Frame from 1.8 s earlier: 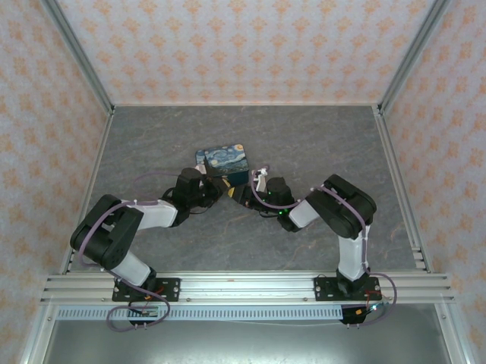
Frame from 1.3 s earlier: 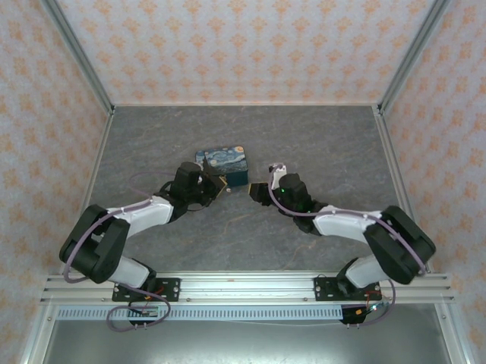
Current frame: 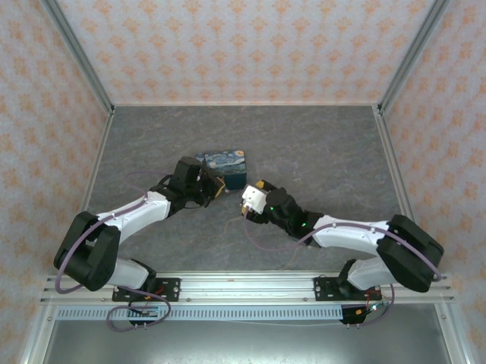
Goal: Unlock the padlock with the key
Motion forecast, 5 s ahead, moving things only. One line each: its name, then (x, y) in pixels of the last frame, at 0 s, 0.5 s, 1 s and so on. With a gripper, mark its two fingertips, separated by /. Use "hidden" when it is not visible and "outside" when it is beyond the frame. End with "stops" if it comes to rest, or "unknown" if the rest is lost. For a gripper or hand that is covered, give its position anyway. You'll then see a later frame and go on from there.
small teal padlock: (226, 188) hidden hidden hidden hidden hidden (238, 196) stops
small silver key: (227, 191) hidden hidden hidden hidden hidden (242, 202) hidden hidden hidden hidden
robot's left gripper: (222, 187)/(222, 186) (225, 186)/(225, 185) (225, 186)/(225, 185) (225, 186)/(226, 185) (225, 186)/(226, 185) (223, 194)/(228, 188) (204, 193)/(215, 182) (192, 187)/(206, 175) (199, 191)/(213, 179) stops
robot's right gripper: (246, 204)/(257, 185) (230, 199)/(239, 183) (231, 194)/(234, 188) (230, 190)/(231, 190) (230, 190)/(230, 190) (237, 200)/(237, 200) (241, 202)/(242, 202) (243, 195)/(255, 193) (233, 191)/(245, 189) (230, 194)/(242, 192) (230, 192)/(239, 190)

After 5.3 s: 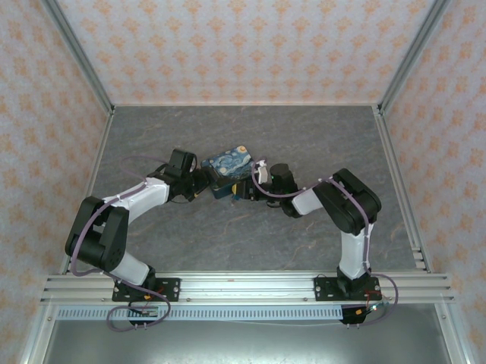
small teal padlock: (236, 195) (232, 195) (240, 192) (247, 189) (257, 190) (277, 219) (284, 234) stops
small silver key: (232, 201) (226, 199) (234, 197) (242, 195) (254, 196) (276, 226) (281, 240) stops
robot's left gripper: (201, 190)/(215, 179) (201, 190)/(215, 179) (200, 190)/(214, 178) (200, 190)/(214, 179) (192, 183)/(210, 170) (173, 172)/(194, 162) (172, 173)/(194, 163) (162, 169)/(185, 159) (138, 175)/(164, 165) (135, 178)/(163, 172) (143, 175)/(169, 172)
robot's right gripper: (233, 188)/(239, 188) (234, 190)/(237, 190) (238, 189)/(238, 189) (250, 184)/(250, 184) (261, 185)/(261, 185) (281, 213)/(281, 213) (285, 227)/(287, 227) (289, 199)/(307, 199) (317, 175)/(346, 177) (326, 175)/(352, 180) (325, 166)/(349, 170)

